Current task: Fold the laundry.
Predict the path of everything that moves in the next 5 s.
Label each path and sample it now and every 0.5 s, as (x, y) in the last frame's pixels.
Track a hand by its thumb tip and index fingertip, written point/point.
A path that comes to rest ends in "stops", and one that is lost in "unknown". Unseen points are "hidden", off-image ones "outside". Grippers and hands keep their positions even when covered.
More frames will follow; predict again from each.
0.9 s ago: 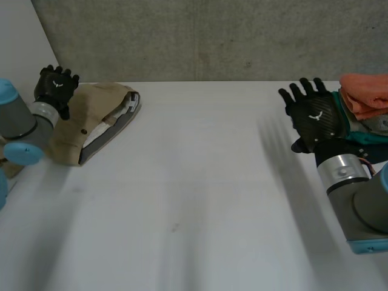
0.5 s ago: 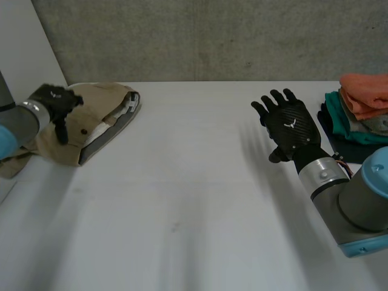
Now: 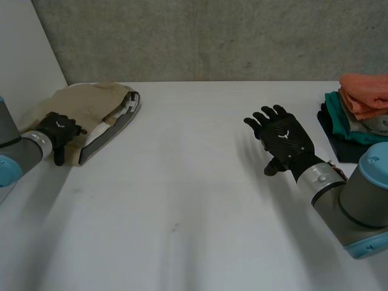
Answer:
khaki shorts: (73, 126) (82, 135) (137, 163) (159, 175) (158, 173) (155, 169) (153, 163) (180, 170) (199, 176) (204, 179) (214, 183)
left robot hand: (59, 164)/(85, 132) (130, 118)/(150, 97) (182, 141)/(206, 94) (137, 208)/(161, 160) (95, 247)/(118, 205) (97, 249)/(121, 205) (97, 212)/(115, 179) (110, 208)/(132, 163) (136, 245)/(158, 198) (144, 245)/(165, 208) (140, 215)/(162, 184)
right robot hand: (266, 172)/(246, 120) (279, 159)/(261, 105) (284, 148)/(270, 92) (270, 178)/(257, 139) (254, 200)/(237, 171) (246, 199)/(224, 165) (243, 179)/(225, 151) (269, 159)/(256, 142) (274, 151)/(264, 136) (276, 161)/(264, 145) (295, 181)/(279, 163)

